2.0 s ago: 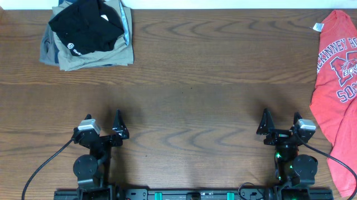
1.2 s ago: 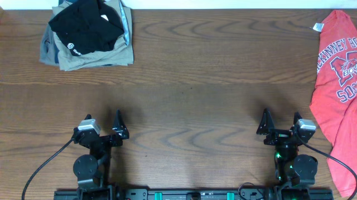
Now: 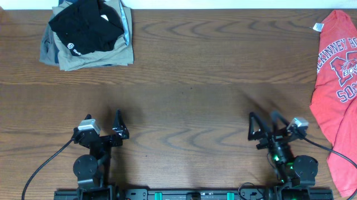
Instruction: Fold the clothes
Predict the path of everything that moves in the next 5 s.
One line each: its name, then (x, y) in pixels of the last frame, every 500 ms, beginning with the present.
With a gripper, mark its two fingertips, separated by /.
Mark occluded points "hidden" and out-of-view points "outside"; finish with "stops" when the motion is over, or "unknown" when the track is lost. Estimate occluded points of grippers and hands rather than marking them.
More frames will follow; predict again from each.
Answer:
red printed t-shirt: (341, 97) (341, 97) (341, 97) (341, 97) (341, 97) (341, 97) (341, 97) (296, 104) (239, 113) (216, 117) (216, 117)
robot's right gripper: (252, 114)/(271, 113) (250, 115)/(269, 108) (294, 96)/(324, 112) (314, 110)/(336, 130) (311, 100)/(329, 115) (309, 102)/(322, 113) (315, 106)/(315, 106) (270, 83)/(270, 83) (175, 107)/(175, 107) (192, 91)/(217, 91) (258, 103)/(284, 116)

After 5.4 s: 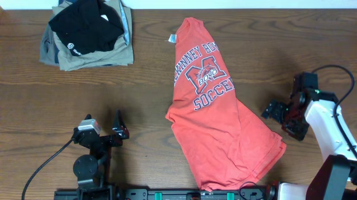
red printed t-shirt: (216, 117) (216, 117) (216, 116) (226, 109) (254, 76) stops
robot's right gripper: (265, 117)/(288, 133) (262, 130)/(282, 142) (272, 136)/(272, 136) (285, 96)/(285, 96) (318, 27)/(343, 44) (306, 51)/(331, 67) (304, 81)/(326, 100) (328, 92)/(347, 113) (326, 102)/(340, 118) (326, 104)/(338, 119) (330, 108)/(333, 112)

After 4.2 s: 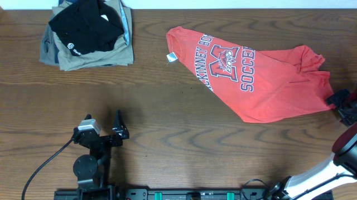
robot's left gripper: (91, 116)/(118, 111) (91, 116)/(118, 111) (91, 116)/(118, 111) (98, 115)/(122, 111) (113, 108)/(135, 111) (151, 86)/(174, 92) (201, 80)/(221, 88) (201, 84)/(222, 86) (202, 88)/(221, 87) (204, 86)/(222, 82) (213, 86)/(217, 84)
robot's right gripper: (330, 106)/(341, 120) (326, 103)/(338, 117) (331, 110)/(331, 110) (330, 111)/(330, 111) (330, 112)/(330, 112) (326, 110)/(326, 110) (324, 108)/(324, 108) (323, 107)/(323, 107) stops

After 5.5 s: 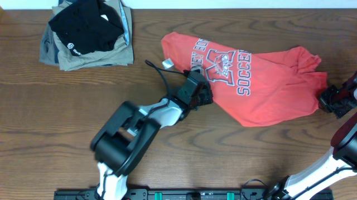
red printed t-shirt: (250, 79) (236, 92) (225, 105) (222, 108) (222, 108) (222, 108) (222, 108) (222, 108) (221, 108) (219, 112) (220, 113)
robot's left gripper: (210, 92)/(210, 92) (195, 91)/(196, 91) (172, 94)/(198, 95) (187, 121)/(203, 124) (192, 139)/(208, 143) (169, 129)/(185, 130) (179, 128)/(195, 129) (172, 134)/(188, 135) (183, 130)/(186, 130) (178, 133)/(179, 133) (177, 131)/(178, 131)
robot's right gripper: (320, 106)/(320, 106) (334, 93)/(334, 93) (329, 81)/(329, 81) (310, 76)/(325, 93) (299, 89)/(314, 105) (296, 92)/(312, 108) (296, 91)/(311, 107) (295, 92)/(310, 108) (292, 91)/(307, 107) (292, 93)/(307, 108) (284, 109)/(295, 121)

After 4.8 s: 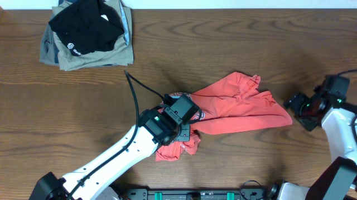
red printed t-shirt: (220, 113) (220, 113) (220, 113) (220, 113) (220, 113) (220, 113) (220, 113) (219, 114) (221, 119) (220, 126) (225, 124)
robot's left gripper: (177, 130)/(178, 130) (177, 133)/(178, 133) (176, 133)/(178, 133) (177, 133)/(178, 133) (177, 133)/(178, 133) (176, 133)/(178, 133) (176, 132)/(179, 132) (175, 134)/(176, 134) (168, 128)/(173, 129) (160, 140)/(170, 142) (165, 163)/(176, 165)
robot's right gripper: (285, 104)/(299, 118) (282, 113)/(293, 126) (281, 118)/(290, 128) (282, 119)/(290, 129) (285, 121)/(288, 124) (285, 119)/(289, 124) (285, 120)/(288, 124) (285, 122)/(285, 122) (305, 107)/(305, 107) (322, 100)/(322, 100) (327, 83)/(327, 83)

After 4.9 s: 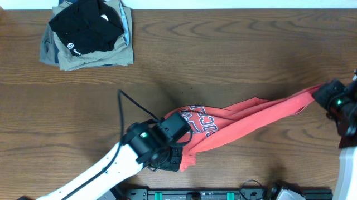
red printed t-shirt: (222, 125) (239, 122) (249, 121) (249, 121) (249, 121) (247, 121) (235, 122) (222, 123) (216, 122) (210, 116) (211, 96)
robot's left gripper: (165, 162)/(177, 164) (162, 161)/(176, 162) (164, 152)/(183, 153) (172, 149)/(190, 150) (181, 145)/(190, 145) (175, 145)/(176, 145) (144, 142)/(145, 142) (126, 132)/(127, 132) (115, 123)/(116, 123) (91, 109)/(92, 109) (110, 64)/(111, 64)
robot's right gripper: (324, 86)/(324, 86) outside outside outside (356, 79)/(356, 79) (356, 80)/(356, 80) outside outside outside outside (319, 56)/(319, 56)

